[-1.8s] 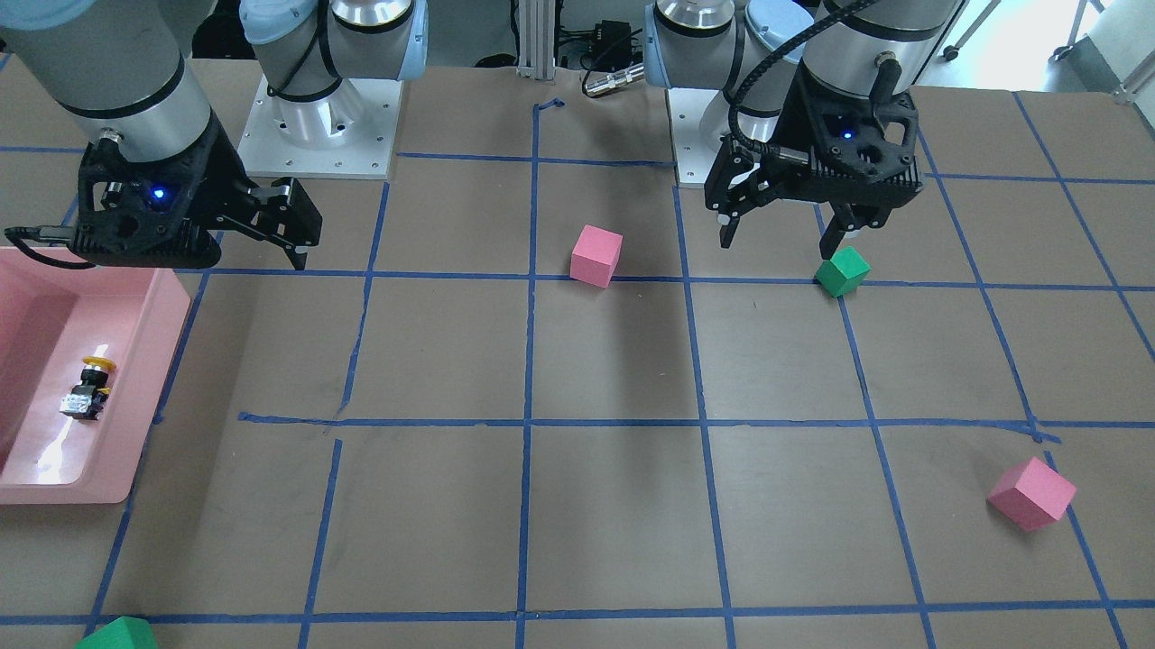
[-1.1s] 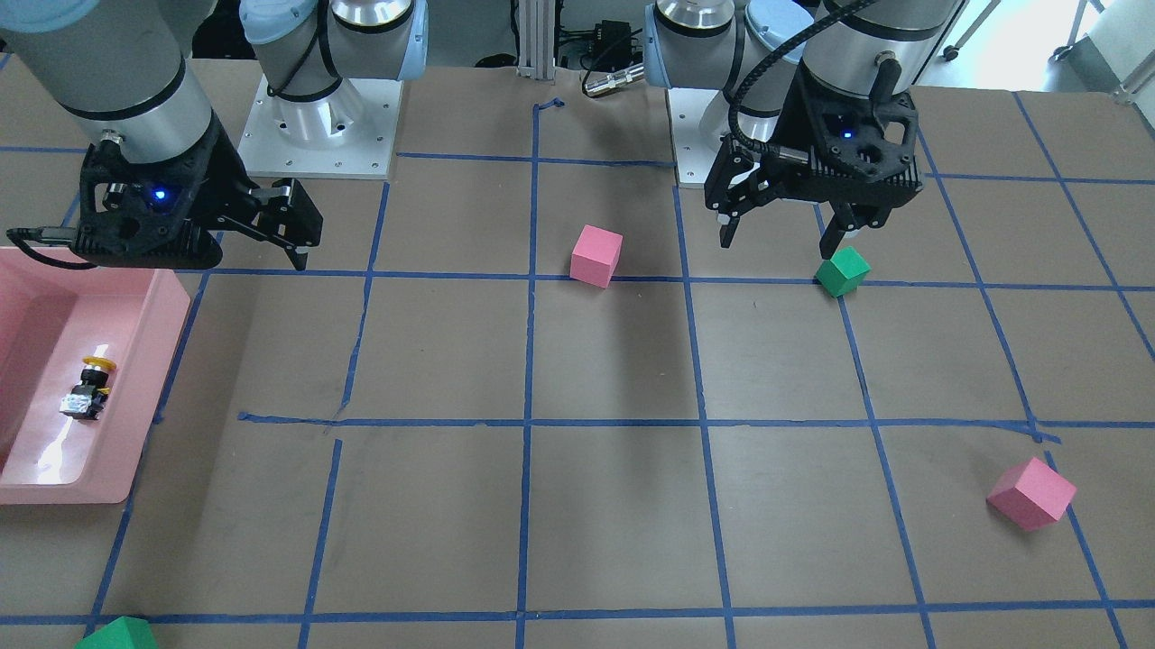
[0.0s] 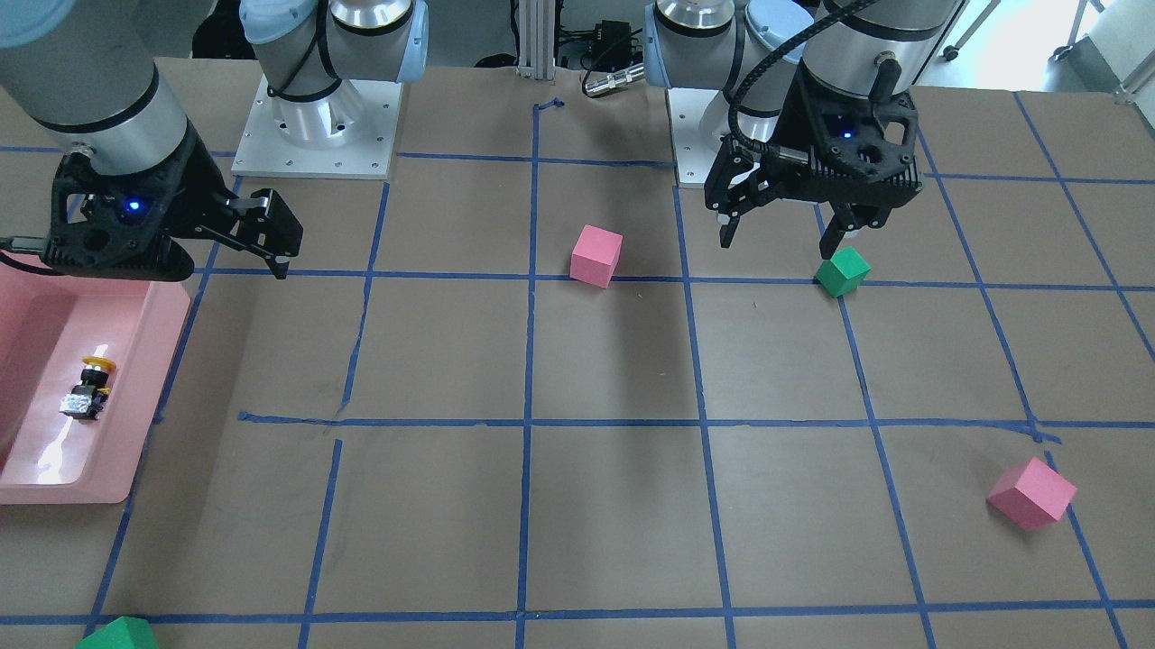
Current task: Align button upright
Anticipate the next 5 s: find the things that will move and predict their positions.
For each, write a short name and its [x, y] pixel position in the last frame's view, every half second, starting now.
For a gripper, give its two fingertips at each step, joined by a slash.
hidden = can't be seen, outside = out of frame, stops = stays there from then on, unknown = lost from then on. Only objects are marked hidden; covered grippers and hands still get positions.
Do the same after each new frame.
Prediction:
yellow-capped black push button: [87, 388] [87, 388] [87, 388] [87, 388] [87, 388] [87, 388] [87, 388] [69, 375] [51, 362] [37, 351] [83, 364]
robot's right gripper: [279, 272]/[184, 267] [160, 296]/[72, 278] [49, 324]/outside [68, 342]/outside [108, 352]/[38, 339] [114, 358]/[46, 345] [114, 358]/[52, 346] [96, 356]/[80, 353] [50, 355]/[47, 355] outside [18, 349]/[16, 349]

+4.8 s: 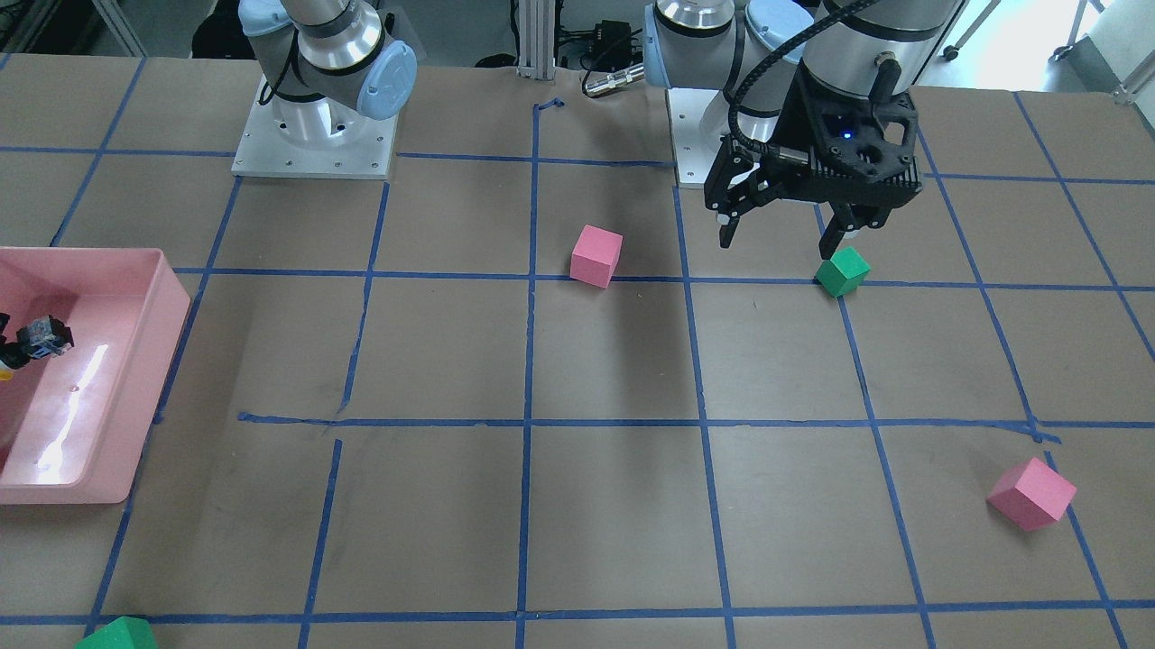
yellow-capped black push button: [31, 346] [166, 392] [302, 438] [401, 452] [486, 461] [537, 478] [562, 481] [559, 475] [555, 470] [548, 468] [529, 474]
robot's right gripper: outside [107, 375]/[106, 374] [274, 419]/[273, 418] [405, 428]/[405, 427] [481, 425]/[481, 423] [540, 442]/[540, 441] [566, 442]/[566, 441] [564, 436]/[564, 434] [559, 429]/[560, 427] [550, 436]/[554, 417] [546, 461]/[559, 401]

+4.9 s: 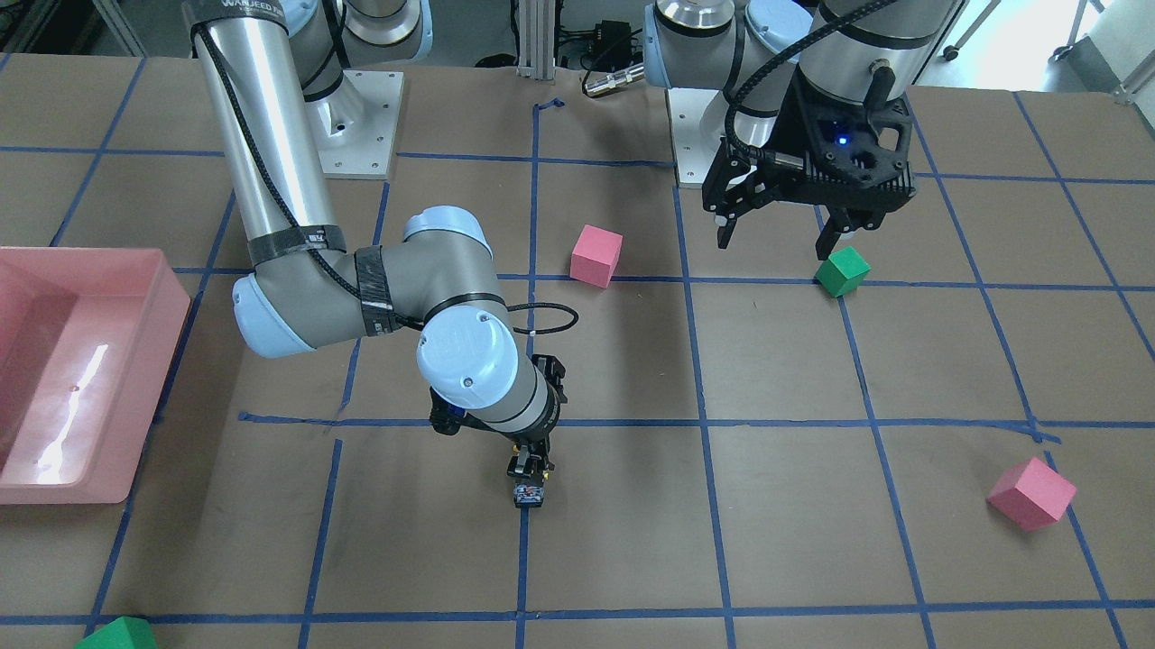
robot's left gripper: [812, 258]/[723, 248] [810, 259]/[721, 248] [776, 273]/[692, 261] [679, 321]/[600, 308] [621, 364]/[551, 352] [599, 408]/[536, 397] [590, 419]/[523, 410] [572, 443]/[506, 434] [553, 454]/[488, 446] stops
robot's right gripper: [547, 457]/[558, 405] [530, 454]/[529, 389] [433, 400]/[390, 348] [313, 360]/[237, 337] [265, 352]/[180, 335] [258, 330]/[164, 331] [276, 273]/[185, 276] [282, 259]/[192, 262] [301, 244]/[211, 249] [314, 239]/[225, 246] [315, 238]/[225, 246]

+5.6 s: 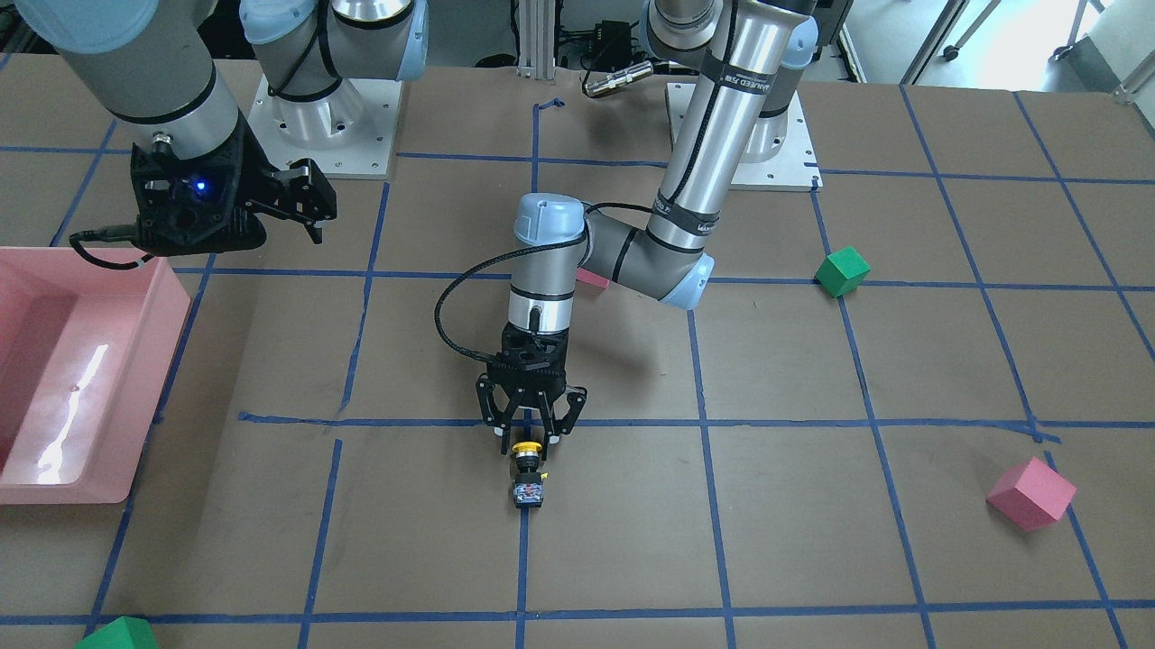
yellow-capped black push button: [529, 474] [538, 475] [547, 475] [556, 476] [575, 453] [591, 430] [545, 407] [520, 410] [523, 413] stops
robot's left gripper: [547, 457]/[501, 450] [537, 460]/[510, 455] [541, 463]/[513, 459] [563, 454]/[533, 448] [593, 409]/[563, 403] [602, 410]/[573, 409] [546, 378]/[520, 385] [519, 384]/[494, 394] [523, 396]/[498, 405] [529, 391]/[503, 399] [552, 381]/[495, 396]

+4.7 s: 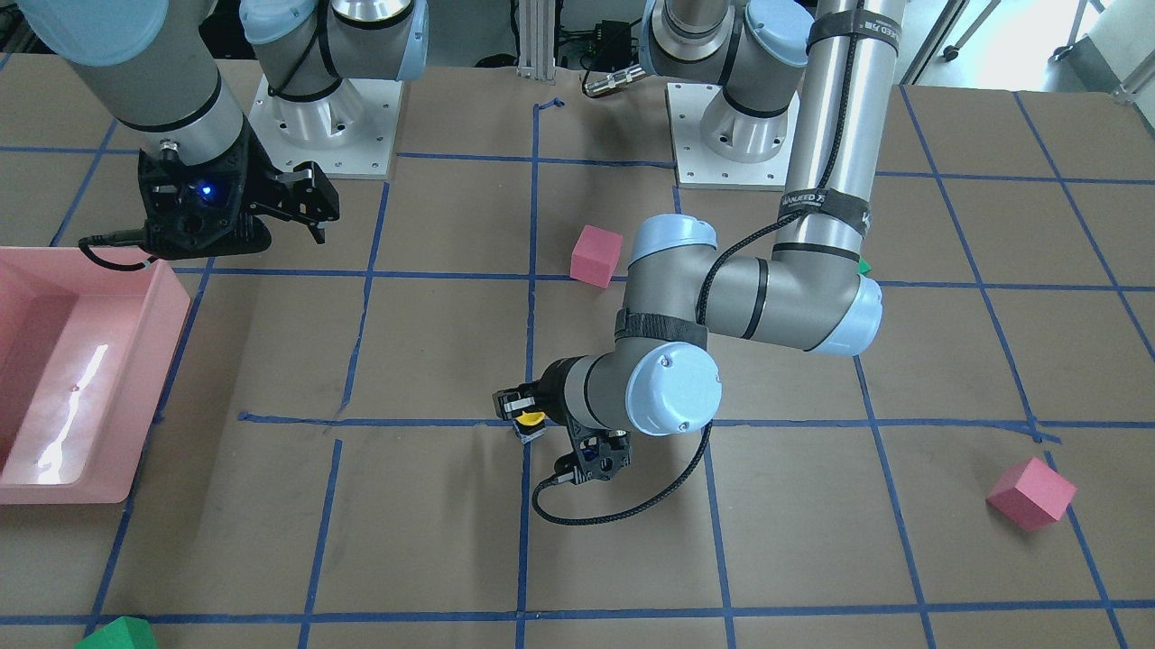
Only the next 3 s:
robot's left gripper: [534, 388]/[503, 398] [566, 379]/[503, 393] [661, 350]/[587, 348] [753, 283]/[667, 273] [789, 274]/[699, 258] [805, 276]/[715, 264] [807, 273]/[717, 266]

